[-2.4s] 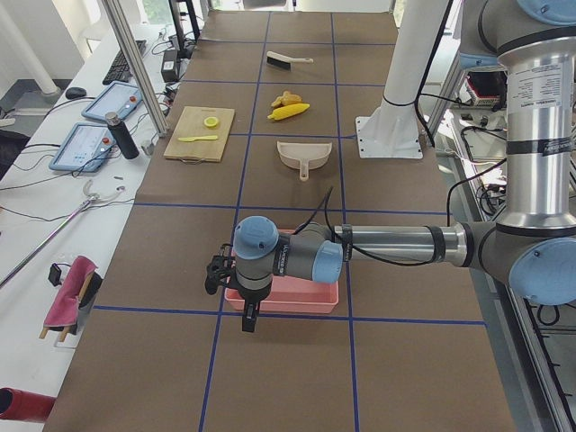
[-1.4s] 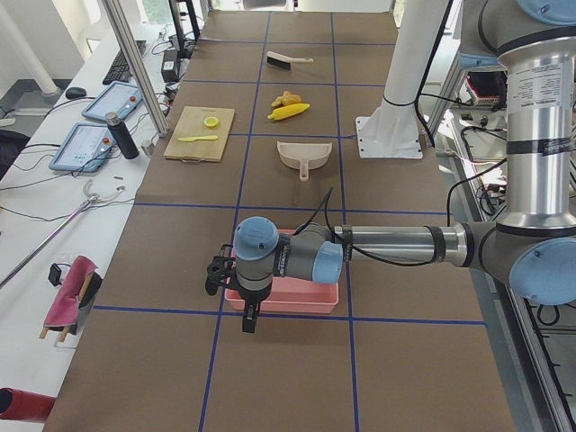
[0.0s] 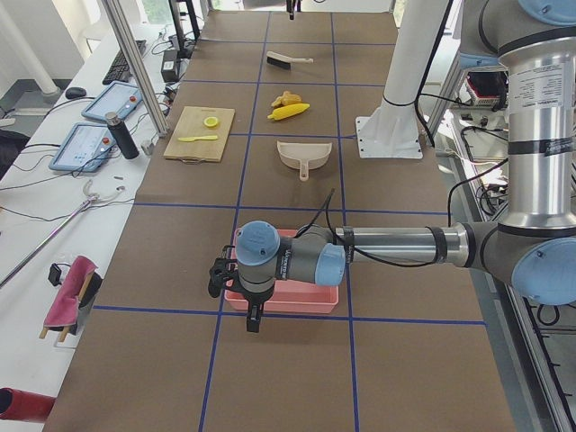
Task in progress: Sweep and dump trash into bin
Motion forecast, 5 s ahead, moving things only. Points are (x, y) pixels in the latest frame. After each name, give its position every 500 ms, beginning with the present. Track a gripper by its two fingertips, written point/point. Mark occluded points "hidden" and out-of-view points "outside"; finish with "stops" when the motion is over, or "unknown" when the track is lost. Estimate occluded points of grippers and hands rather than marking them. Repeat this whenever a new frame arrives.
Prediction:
hand brush with black bristles: (285, 60) (285, 60) (285, 60) (285, 60) (285, 60) (285, 60) (285, 60) (285, 55) (284, 44) (282, 40) (279, 38)
robot's left gripper: (256, 324)/(261, 292) (249, 295)/(255, 262) (235, 230)/(246, 203) (240, 170)/(262, 155) (274, 145)/(300, 139) (277, 149)/(301, 146) (287, 156)/(310, 153) (296, 166)/(318, 163) (295, 171)/(316, 168) (295, 173)/(315, 170) (304, 174)/(308, 173)
robot's right gripper: (294, 22)/(300, 15) (295, 39)/(303, 31) (296, 55)/(304, 45) (294, 62)/(302, 52) (294, 67)/(301, 57) (297, 67)/(302, 61) (299, 66)/(301, 63) (295, 60)/(297, 57) (298, 50)/(300, 47) (297, 46)/(299, 44) (294, 38)/(295, 37)

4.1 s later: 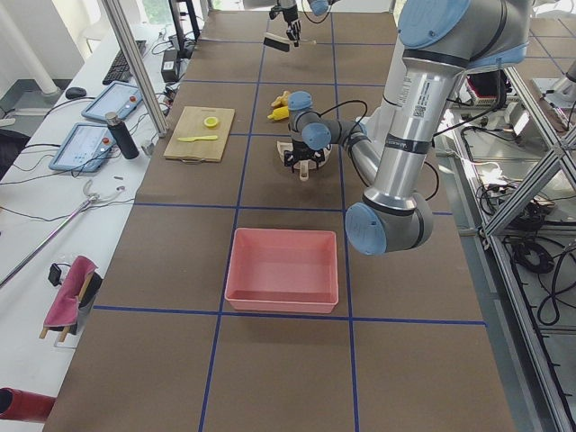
beige dustpan: (304, 157) (303, 156) (301, 155) (298, 151) (291, 140) (287, 133) stops
hand brush with black bristles: (284, 42) (281, 40) (279, 38) (280, 41) (291, 61) (298, 74) (302, 76) (304, 78) hidden hidden hidden
yellow corn cob: (289, 112) (289, 112) (289, 112) (289, 112) (289, 112) (289, 112) (289, 112) (289, 112) (291, 115) (293, 118) (299, 122)
knobbly ginger root: (283, 99) (283, 99) (283, 99) (283, 99) hidden hidden hidden hidden hidden (269, 110) (269, 111)
brown potato: (292, 100) hidden hidden hidden hidden hidden hidden hidden hidden hidden (282, 123)
robot's left gripper: (294, 171)/(316, 169) (295, 173)/(315, 170) (306, 173)/(306, 173) (303, 165)/(304, 165) (295, 149)/(295, 149) (290, 145)/(290, 145) stops
robot's right gripper: (299, 49)/(300, 47) (297, 45)/(298, 43) (293, 38)/(295, 37) (297, 43)/(297, 42) (310, 64)/(310, 64) (310, 74)/(310, 74) (314, 75)/(313, 76) (319, 81)/(318, 82) (318, 90)/(317, 90) (318, 98)/(317, 98) (321, 109)/(320, 109)

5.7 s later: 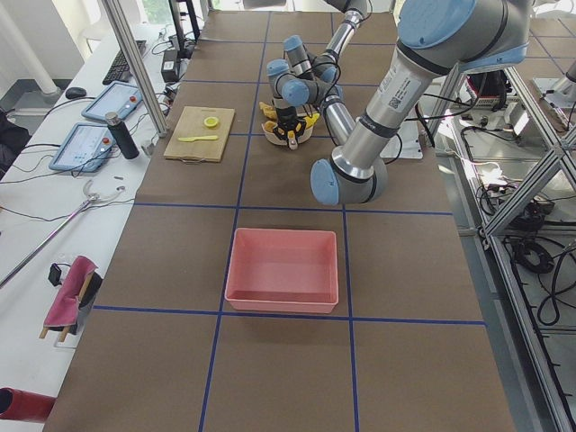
hand brush with black bristles: hidden hidden hidden hidden (271, 80) (275, 88) (279, 96) (281, 104) (283, 112) (283, 114) (277, 102)
yellow corn cob: (301, 124) (298, 124) (296, 125) (293, 127) (291, 129) (291, 129) (291, 129) (291, 129) (291, 130) (291, 131) hidden
knobbly ginger root: (269, 111) (269, 111) (269, 111) (269, 111) (268, 111) (267, 111) (266, 112) (266, 116) stops
robot's right gripper: (323, 117)/(322, 117) (313, 107)/(312, 107) (308, 100)/(308, 101) (301, 92)/(301, 93) (288, 82)/(288, 82) (295, 89)/(296, 89) (297, 99)/(297, 99) (298, 107)/(299, 106) (305, 116)/(305, 115) stops

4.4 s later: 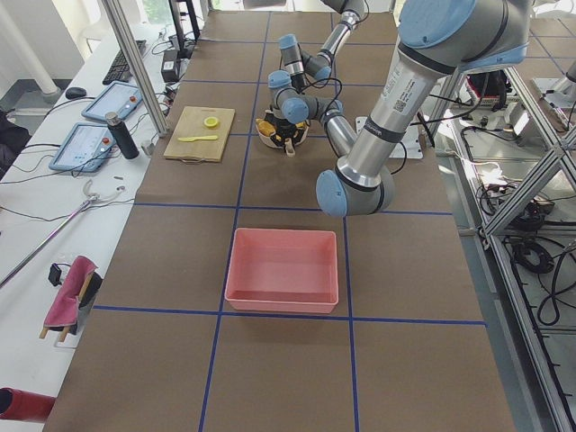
beige dustpan: (284, 136) (280, 134) (276, 132) (273, 130) (263, 124) (254, 126) (246, 129) (237, 131) (239, 143) (247, 164) (259, 190)
hand brush with black bristles: (284, 117) (279, 106) (273, 94) (267, 83) (258, 64) (255, 57) (253, 51) (251, 45) (268, 38) (284, 37) (297, 41)
yellow corn cob: (291, 131) hidden hidden hidden (267, 117) (261, 118) (254, 120) (247, 121) (247, 133) (252, 153) (259, 179)
knobbly ginger root: (265, 124) (264, 121) (263, 118) (262, 115) (254, 108) (243, 109) (232, 111) (220, 112) (217, 126) (219, 151) (226, 183)
brown potato: (268, 130) (266, 128) (263, 126) (261, 124) (253, 118) (243, 122) (234, 126) (224, 130) (224, 145) (232, 169) (245, 202)
robot's left gripper: (289, 151)/(289, 151) (289, 150)/(289, 150) (287, 147)/(287, 147) (285, 144)/(285, 144) (281, 141)/(281, 141) (271, 139)/(271, 139) (264, 145)/(264, 145) (261, 158)/(261, 157) (266, 172)/(266, 172) (277, 182)/(277, 182) (296, 208)/(296, 208)
robot's right gripper: (308, 119)/(308, 119) (309, 119)/(309, 119) (303, 107)/(303, 106) (284, 83)/(285, 83) (275, 70)/(276, 70) (270, 62)/(270, 62) (272, 60)/(272, 59) (269, 52)/(269, 51) (281, 37)/(280, 35) (302, 36)/(302, 34) (313, 41)/(313, 39)

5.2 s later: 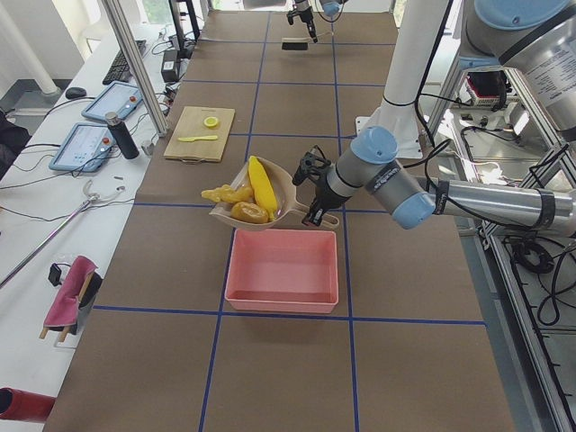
beige dustpan: (263, 199) (283, 222) (303, 244) (318, 258) (332, 269) (341, 278) (341, 282) (342, 286) (342, 287) (339, 284) (306, 256)
hand brush with black bristles: (301, 42) (308, 45) (314, 48) stops
yellow corn cob: (262, 187) (283, 210) (303, 234) (317, 246) (330, 257) (333, 264) (318, 266) (303, 267) (293, 268) stops
knobbly ginger root: (228, 194) (248, 217) (267, 240) (282, 252) (295, 263) (300, 273) (293, 282) (285, 291) (281, 297) stops
brown potato: (249, 212) (269, 236) (289, 260) (303, 272) (315, 282) (318, 285) (305, 274) (292, 262) (283, 255) stops
robot's left gripper: (304, 217)/(304, 217) (326, 242)/(326, 241) (349, 268)/(349, 268) (365, 277)/(365, 277) (378, 285)/(378, 285) (388, 291)/(389, 290) (384, 292)/(385, 292) (383, 294)/(383, 294) (385, 296)/(385, 296) (382, 292)/(382, 292) (356, 280)/(356, 280)
robot's right gripper: (317, 43)/(317, 41) (326, 46)/(326, 44) (331, 48)/(330, 46) (331, 51)/(331, 49) (330, 53)/(329, 48) (329, 52)/(327, 45) (314, 38)/(314, 31) (302, 20)/(302, 11) (296, 18)/(296, 9) (287, 16)/(290, 7) (282, 12)/(286, 4)

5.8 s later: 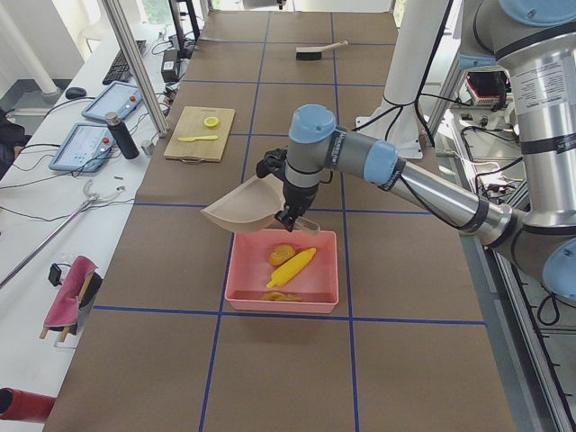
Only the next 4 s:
beige dustpan: (252, 208) (260, 192) (268, 176) (274, 166) stops
robot's left gripper: (287, 221)/(287, 221) (268, 195)/(268, 195) (271, 181)/(272, 181) (277, 182)/(277, 182) (277, 184)/(277, 184) (271, 183)/(279, 182) (241, 181)/(265, 176) (218, 174)/(241, 160) (209, 214)/(227, 192)

